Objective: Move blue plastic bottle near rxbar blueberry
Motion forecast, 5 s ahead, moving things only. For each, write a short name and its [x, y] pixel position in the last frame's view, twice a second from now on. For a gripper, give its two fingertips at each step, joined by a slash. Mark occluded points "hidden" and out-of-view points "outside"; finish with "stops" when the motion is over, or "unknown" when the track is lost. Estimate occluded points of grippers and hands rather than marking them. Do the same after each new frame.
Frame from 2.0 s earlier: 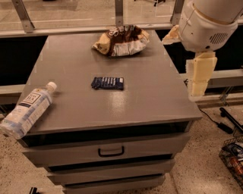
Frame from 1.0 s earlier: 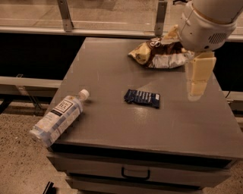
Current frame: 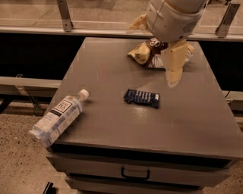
clear plastic bottle with blue label: [60, 118] [60, 118] [60, 118] [60, 118] [60, 118] [60, 118] [60, 118] [60, 118] [60, 118] [61, 119] [65, 120]
robot gripper: [127, 32]/[172, 87] [121, 34]/[168, 86] [104, 42]/[158, 84] [87, 61]/[144, 88] [70, 74]/[131, 96] [58, 83]/[122, 102] [55, 88]/[118, 105] [52, 93]/[115, 107] [51, 97]/[114, 109] [51, 104]/[110, 113] [54, 111]/[102, 119]

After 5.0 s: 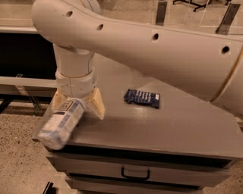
clear plastic bottle with blue label: [65, 120] [76, 121] [76, 121] [77, 118] [82, 108] [88, 98] [98, 88] [104, 84] [106, 81] stops
robot gripper: [54, 111]/[102, 119] [64, 116]/[93, 121] [65, 116]/[93, 121] [67, 113]/[94, 118] [71, 104]/[98, 109] [78, 94]/[104, 100] [89, 83]/[113, 92] [97, 79]/[118, 91] [101, 76]/[120, 89] stops

